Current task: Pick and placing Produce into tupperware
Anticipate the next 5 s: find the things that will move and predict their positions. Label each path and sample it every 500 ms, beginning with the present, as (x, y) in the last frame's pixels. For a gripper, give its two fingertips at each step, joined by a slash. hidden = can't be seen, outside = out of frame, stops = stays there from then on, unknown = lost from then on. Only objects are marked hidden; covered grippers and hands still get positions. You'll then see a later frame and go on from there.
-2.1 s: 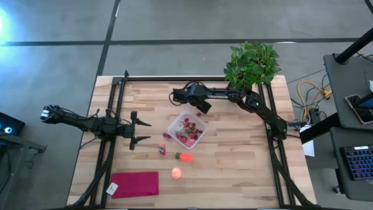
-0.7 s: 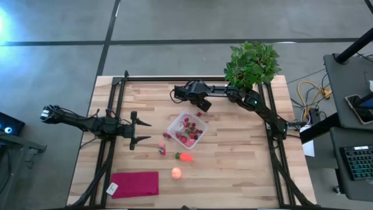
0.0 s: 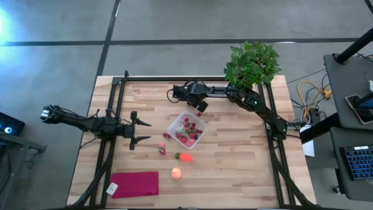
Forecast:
robot's right gripper: (189, 99)/(192, 102) (189, 99)/(191, 100) (185, 99)/(191, 102) (185, 100)/(189, 102) (184, 97)/(188, 99) (180, 109)/(185, 108) (185, 128)/(191, 125) (190, 123)/(196, 114) (203, 111)/(207, 103) (203, 115)/(204, 106) (204, 115)/(203, 107)

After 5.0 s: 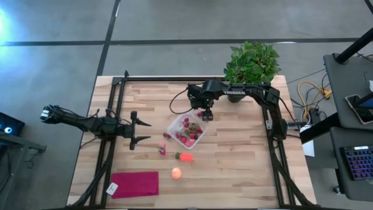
dark red cherry: (199, 114) (199, 114) (199, 114) hidden hidden hidden hidden hidden (180, 128) stops
robot's left gripper: (151, 127)/(151, 136) (151, 127)/(151, 136) (151, 127)/(151, 136) (151, 127)/(151, 136) (151, 127)/(151, 136) (151, 127)/(151, 136) (151, 127)/(151, 136) (151, 127)/(151, 136) (151, 127)/(151, 136) (150, 119)/(151, 127) (151, 122)/(152, 131)
robot's right gripper: (204, 115)/(203, 107) (200, 118)/(199, 110) (199, 119)/(197, 112) (199, 118)/(199, 112) (199, 115)/(199, 112) (195, 105)/(196, 103) (187, 133)/(187, 130) (182, 143)/(185, 132) (190, 159)/(195, 149) (191, 160)/(195, 151) (191, 165)/(194, 156)

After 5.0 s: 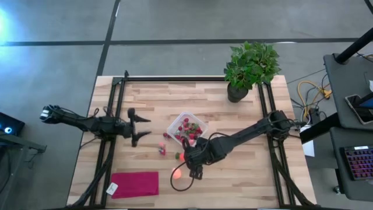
robot's left gripper: (151, 122)/(152, 131) (150, 126)/(147, 131) (150, 126)/(147, 131) (150, 126)/(147, 131) (150, 126)/(147, 131) (151, 127)/(149, 132) (153, 129)/(150, 134) (153, 134)/(151, 140) stops
robot's right gripper: (191, 165)/(194, 156) (188, 162)/(190, 152) (183, 166)/(185, 157) (179, 164)/(181, 155) (179, 164)/(181, 155) (182, 156)/(186, 148) (176, 163)/(181, 156) (173, 151)/(177, 143) (166, 122)/(169, 117) (163, 122)/(164, 120) (165, 126)/(166, 124)

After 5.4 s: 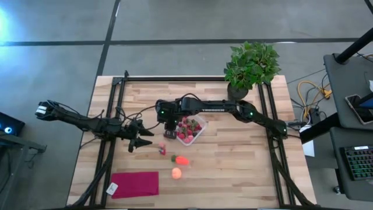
robot's right gripper: (166, 129)/(166, 128) (165, 129)/(165, 127) (165, 122)/(166, 120) (176, 122)/(176, 121) (175, 121)/(176, 119) (178, 157)/(177, 152) (175, 164)/(177, 153) (175, 165)/(178, 155) (180, 164)/(182, 154) (182, 163)/(184, 155) (178, 155)/(180, 149)

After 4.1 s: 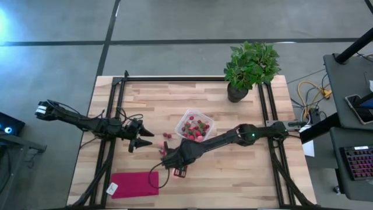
robot's right gripper: (181, 163)/(183, 154) (182, 162)/(183, 156) (180, 145)/(183, 139) (196, 124)/(200, 118) (186, 144)/(190, 131) (181, 177)/(181, 163) (176, 180)/(175, 166) (175, 180)/(174, 167) (175, 177)/(174, 167) (171, 162)/(173, 153) (195, 127)/(200, 119)

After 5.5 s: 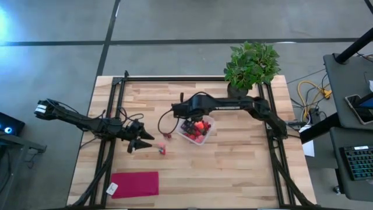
robot's left gripper: (154, 138)/(152, 144) (155, 139)/(153, 146) (158, 140)/(155, 150) (162, 140)/(160, 150) (163, 139)/(160, 149) (163, 134)/(163, 143) (164, 129)/(165, 137) (165, 135)/(164, 144) (164, 140)/(160, 148) (165, 141)/(162, 149) (164, 142)/(162, 146)
robot's right gripper: (192, 124)/(199, 115) (193, 129)/(200, 117) (204, 143)/(211, 131) (191, 151)/(201, 140) (161, 153)/(165, 142) (207, 124)/(210, 115) (227, 129)/(225, 120) (239, 120)/(239, 112) (249, 114)/(248, 105) (251, 107)/(252, 97) (250, 107)/(252, 98)

